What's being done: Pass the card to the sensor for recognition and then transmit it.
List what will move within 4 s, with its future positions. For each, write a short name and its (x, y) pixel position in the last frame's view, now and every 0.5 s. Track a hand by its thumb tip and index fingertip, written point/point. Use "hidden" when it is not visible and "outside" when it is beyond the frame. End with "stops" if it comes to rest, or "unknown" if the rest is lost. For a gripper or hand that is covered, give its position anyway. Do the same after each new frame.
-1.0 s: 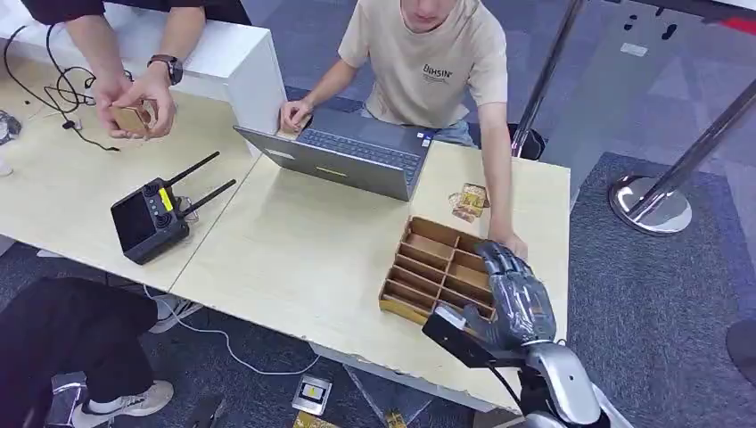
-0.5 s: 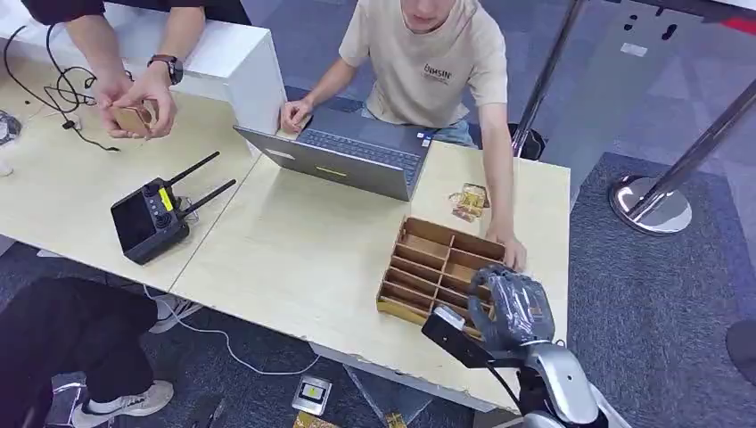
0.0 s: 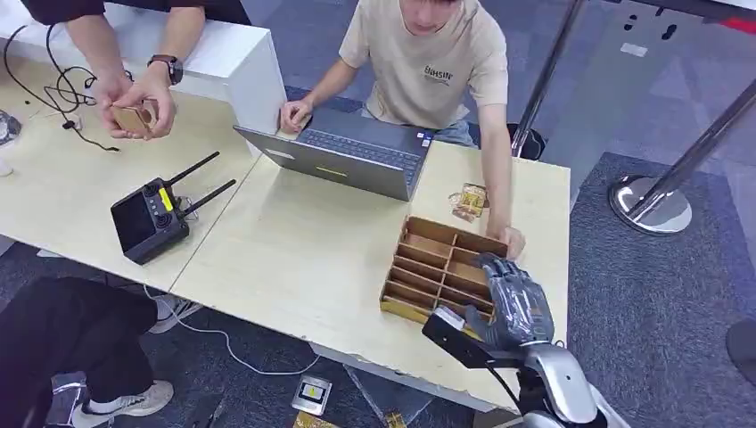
thin brown card: hidden hidden hidden (471, 294) (472, 292) (488, 220) (527, 111) (532, 129) (536, 147)
robot hand: (468, 309)/(482, 258) (470, 306)/(478, 268) (472, 303)/(475, 279) (475, 300)/(471, 290) (475, 298)/(474, 286) (500, 229)/(497, 219) (543, 116)/(537, 104) (542, 135)/(538, 121) (540, 155)/(539, 138)
seated person's right-side hand: (496, 240)/(509, 259) (491, 239)/(509, 262) (486, 238)/(509, 264) (481, 236)/(509, 267) (481, 236)/(509, 262) (478, 218)/(489, 234) (487, 205)/(482, 218) (499, 183)/(503, 195) (512, 162)/(524, 173)
lower-left person's hand: outside outside outside (18, 391)/(24, 404) outside outside (57, 249)/(71, 253) (71, 261)/(86, 266) (86, 273)/(102, 279)

